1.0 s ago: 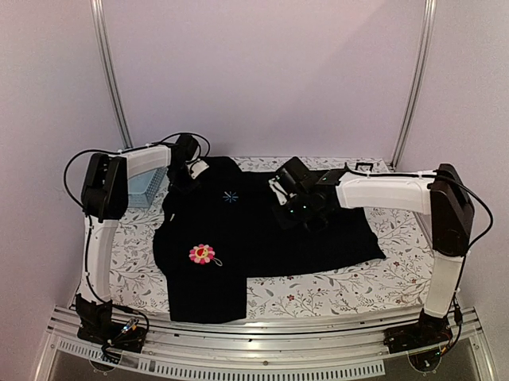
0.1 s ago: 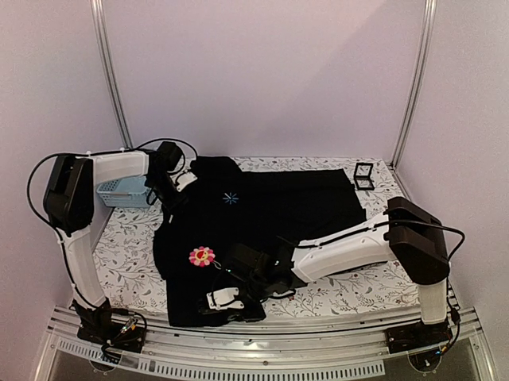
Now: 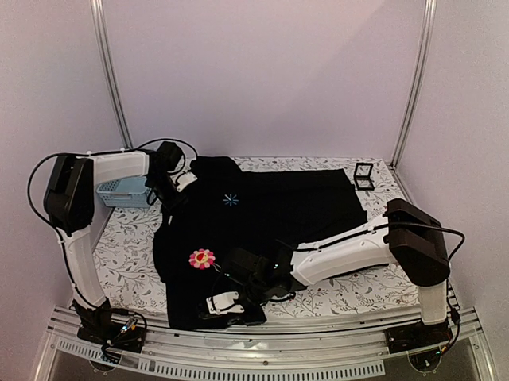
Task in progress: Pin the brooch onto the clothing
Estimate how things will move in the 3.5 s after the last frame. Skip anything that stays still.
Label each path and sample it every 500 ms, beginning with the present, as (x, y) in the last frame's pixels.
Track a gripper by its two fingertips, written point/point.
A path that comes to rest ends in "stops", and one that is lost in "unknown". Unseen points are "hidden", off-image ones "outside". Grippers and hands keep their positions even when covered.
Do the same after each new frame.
robot's left gripper: (173, 202)/(183, 213) (175, 199)/(183, 211) (177, 190)/(185, 202) (172, 190)/(181, 204) (160, 237)/(166, 247) (150, 253)/(156, 264) (151, 240)/(157, 253) (162, 195)/(182, 209)
robot's right gripper: (229, 323)/(229, 322) (230, 332)/(230, 331) (232, 331)/(230, 326) (258, 243)/(262, 238) (362, 279)/(362, 279) (362, 285)/(362, 285) (362, 272)/(363, 272) (382, 200)/(407, 214)

